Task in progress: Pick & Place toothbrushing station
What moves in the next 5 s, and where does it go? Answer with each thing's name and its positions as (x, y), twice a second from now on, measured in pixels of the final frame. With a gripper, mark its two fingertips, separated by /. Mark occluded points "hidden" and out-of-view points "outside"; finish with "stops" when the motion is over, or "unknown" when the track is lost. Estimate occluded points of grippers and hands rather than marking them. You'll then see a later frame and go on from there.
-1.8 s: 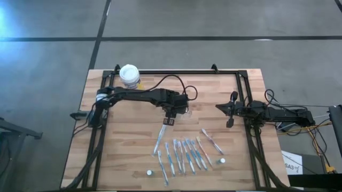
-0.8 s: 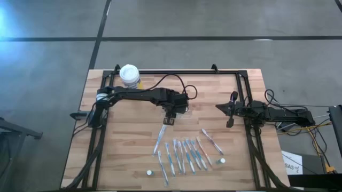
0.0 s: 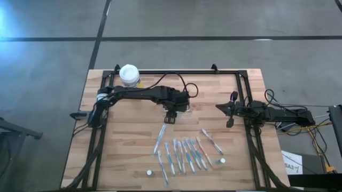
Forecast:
robot's left gripper: (176, 107)/(175, 113) (173, 102)/(172, 108) (158, 112)/(158, 113) (139, 106)/(139, 106) (136, 106)/(136, 106) (135, 105)/(135, 105) (136, 107)/(136, 107) stops
robot's right gripper: (215, 106)/(215, 106) (215, 106)/(215, 106) (215, 106)/(215, 106) (215, 106)/(215, 106) (215, 106)/(215, 106) (216, 105)/(216, 105) (218, 107)/(218, 107) (222, 124)/(222, 121) (227, 154)/(227, 144) (224, 164)/(224, 154) (221, 168)/(221, 159)

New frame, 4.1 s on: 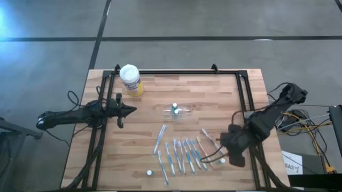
small teal bottle with white cap: (221, 161) hidden hidden hidden hidden hidden (246, 161) stops
robot's left gripper: (137, 109)/(137, 110) (137, 109)/(137, 110) (137, 109)/(137, 110) (137, 109)/(137, 110) (137, 109)/(137, 110) (137, 109)/(137, 110) (137, 109)/(137, 110) (137, 110)/(137, 110) (136, 113)/(136, 113) (139, 116)/(139, 116) (143, 124)/(143, 124)
robot's right gripper: (227, 157)/(227, 147) (224, 165)/(224, 155) (221, 168)/(221, 159) (221, 167)/(222, 159) (222, 164)/(222, 161) (223, 158)/(223, 158) (220, 155)/(220, 155) (200, 148)/(200, 148) (202, 140)/(202, 140) (215, 126)/(215, 125) (222, 118)/(222, 118)

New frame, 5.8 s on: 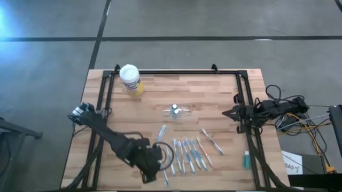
small teal bottle with white cap: hidden hidden hidden hidden hidden hidden hidden hidden (142, 137) (135, 132) (134, 127)
robot's left gripper: (152, 161)/(154, 169) (151, 172)/(153, 182) (149, 168)/(150, 178) (149, 169)/(150, 179) (149, 169)/(150, 179) (149, 168)/(150, 176) (150, 170)/(150, 174) (146, 156)/(146, 160) (140, 136)/(139, 140) (129, 130)/(128, 133) (130, 125)/(129, 128)

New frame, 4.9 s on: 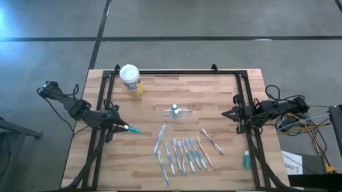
small teal bottle with white cap: (133, 129) (139, 118) (162, 109) hidden hidden hidden hidden hidden hidden hidden hidden
robot's left gripper: (129, 126)/(128, 129) (136, 114)/(136, 117) (162, 102)/(161, 106) (177, 96)/(175, 99) (180, 98)/(177, 100) (182, 102)/(178, 103) (179, 105)/(176, 106) (179, 106)/(176, 107) (179, 107)/(176, 107) (180, 106)/(177, 107) (182, 103)/(178, 104)

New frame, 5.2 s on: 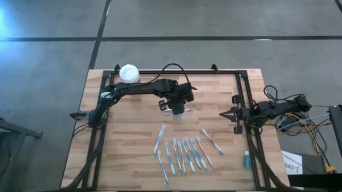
robot's left gripper: (182, 104)/(178, 105) (179, 95)/(177, 97) (159, 103)/(159, 103) (146, 109)/(146, 109) (144, 109)/(144, 109) (144, 113)/(144, 113) stops
robot's right gripper: (219, 115)/(219, 115) (219, 115)/(219, 115) (219, 114)/(219, 114) (218, 112)/(218, 112) (228, 136)/(228, 136) (234, 157)/(234, 157) (238, 163)/(243, 161) (238, 165)/(246, 163) (241, 165)/(249, 162) (241, 165)/(248, 162) (242, 165)/(245, 164)

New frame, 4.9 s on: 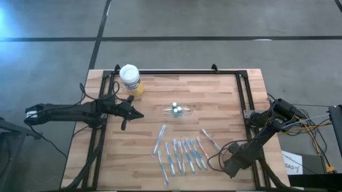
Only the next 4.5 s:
robot's left gripper: (144, 115)/(144, 116) (144, 115)/(144, 116) (144, 114)/(144, 114) (143, 115)/(143, 116) (142, 115)/(142, 116) (151, 110)/(150, 114) (164, 113)/(162, 119) (168, 114)/(167, 122) (172, 117)/(170, 125) (174, 119)/(171, 126)
robot's right gripper: (242, 165)/(245, 163) (241, 163)/(243, 162) (218, 150)/(219, 148) (178, 138)/(179, 135) (170, 129)/(170, 126) (173, 131)/(172, 128) (172, 129)/(171, 127) (170, 126)/(170, 123) stops

